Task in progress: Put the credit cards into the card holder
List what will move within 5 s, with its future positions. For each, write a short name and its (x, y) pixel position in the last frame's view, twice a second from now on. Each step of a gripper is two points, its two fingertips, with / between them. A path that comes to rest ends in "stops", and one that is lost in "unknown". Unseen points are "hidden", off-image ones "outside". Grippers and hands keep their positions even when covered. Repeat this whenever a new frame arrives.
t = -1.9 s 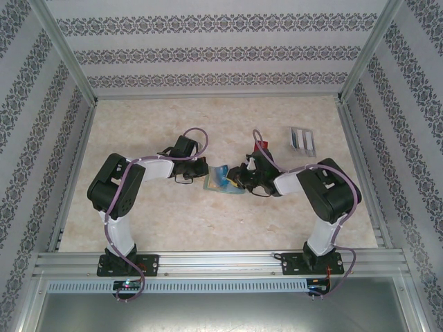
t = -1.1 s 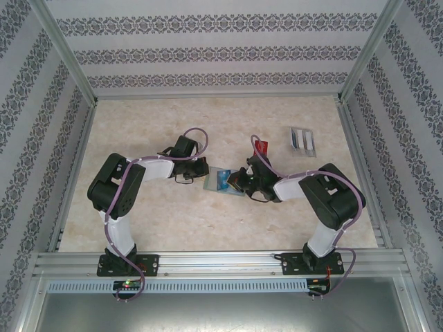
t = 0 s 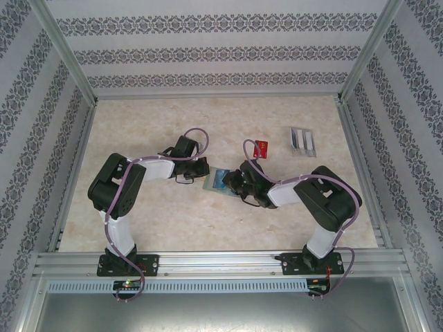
robot's left gripper: (208, 172)/(208, 172) (209, 172)/(209, 172) (209, 172)/(209, 172) (209, 172)/(209, 172) (209, 172)/(209, 172) (208, 172)/(211, 172) (204, 175)/(213, 174) (203, 180)/(213, 179) (206, 181)/(215, 180) (208, 183)/(212, 182) (213, 181)/(217, 181)
robot's right gripper: (223, 180)/(226, 182) (222, 179)/(228, 184) (218, 180)/(221, 182) (219, 180)/(226, 183) (219, 181)/(224, 183) (228, 182)/(236, 185) (242, 185)/(252, 187) (244, 183)/(255, 182) (249, 182)/(252, 182) (225, 176)/(228, 177) (222, 174)/(228, 176)

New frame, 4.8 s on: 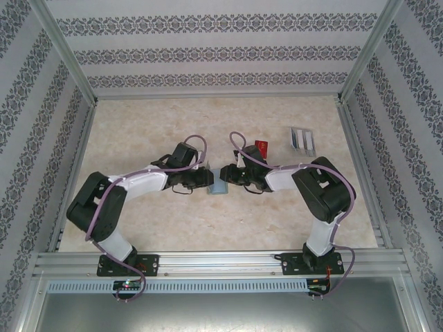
green card holder: (217, 180) (220, 180) (223, 180) (226, 180) (221, 181) stops
robot's left gripper: (209, 183)/(214, 182) (214, 182)/(220, 181) (220, 183)/(221, 182) (214, 182)/(216, 182) (211, 183)/(213, 183) (210, 183)/(212, 183) (211, 185)/(220, 185) (224, 181)/(228, 181) (229, 184)/(229, 184) (232, 185)/(232, 185) (223, 173)/(226, 173)
robot's right gripper: (220, 175)/(225, 177) (229, 176)/(236, 178) (243, 180)/(250, 181) (247, 183)/(257, 183) (232, 180)/(244, 180) (239, 175)/(251, 175) (243, 180)/(243, 180) (242, 177)/(248, 180) (243, 178)/(250, 182) (235, 178)/(241, 183) (237, 181)/(238, 182)

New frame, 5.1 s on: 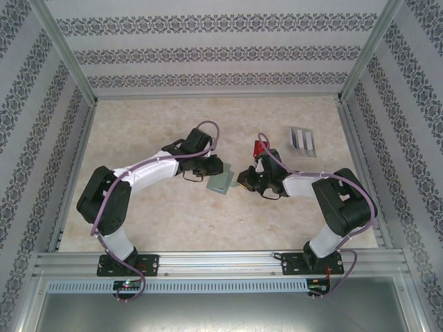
robot's left gripper: (218, 171)/(222, 170) (210, 178)/(216, 177) (210, 181)/(217, 180) (215, 186)/(218, 185) (216, 185)/(218, 185) (216, 186)/(218, 185) (216, 186)/(218, 185) (216, 186)/(218, 185) (202, 169)/(209, 166) (140, 148)/(169, 145) (136, 163)/(161, 169)
robot's right gripper: (237, 181)/(238, 182) (237, 178)/(240, 180) (237, 180)/(238, 180) (228, 173)/(228, 173) (229, 176)/(229, 176) (226, 176)/(227, 176) (225, 177)/(226, 177) (225, 181)/(226, 180) (225, 172)/(237, 170) (279, 153)/(308, 152) (288, 169)/(314, 168)

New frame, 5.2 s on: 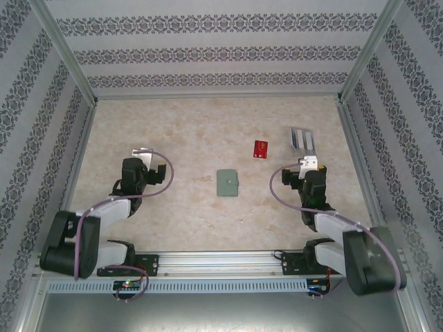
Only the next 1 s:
robot's left gripper: (136, 160)/(160, 164) (129, 158)/(153, 158) (129, 156)/(153, 156)
robot's right gripper: (289, 166)/(314, 166) (289, 150)/(313, 152) (290, 150)/(313, 152)

